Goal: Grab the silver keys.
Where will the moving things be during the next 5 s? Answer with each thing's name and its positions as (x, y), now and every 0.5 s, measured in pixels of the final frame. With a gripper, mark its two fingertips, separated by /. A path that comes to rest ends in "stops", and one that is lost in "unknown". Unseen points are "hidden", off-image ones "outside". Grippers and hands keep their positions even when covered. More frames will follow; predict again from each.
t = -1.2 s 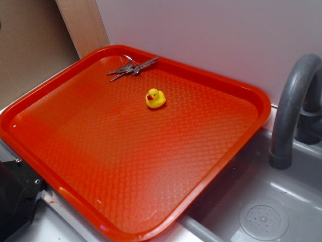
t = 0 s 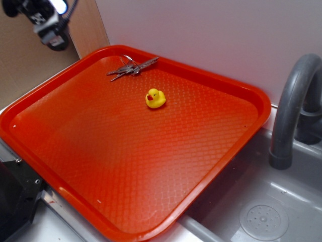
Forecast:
silver keys on ring: (131, 68) (131, 68) (131, 68) (131, 68) (131, 68) (131, 68) (131, 68) (126, 66) (93, 49) (52, 28) (30, 18)
robot's right gripper: (65, 10)/(68, 36) (113, 30)/(111, 60) (141, 52)/(138, 82) (143, 40)/(140, 67) (134, 44)/(129, 72) (136, 45)/(133, 73) (137, 51)/(136, 68) (134, 52)/(134, 60) (94, 29)/(96, 35) outside outside

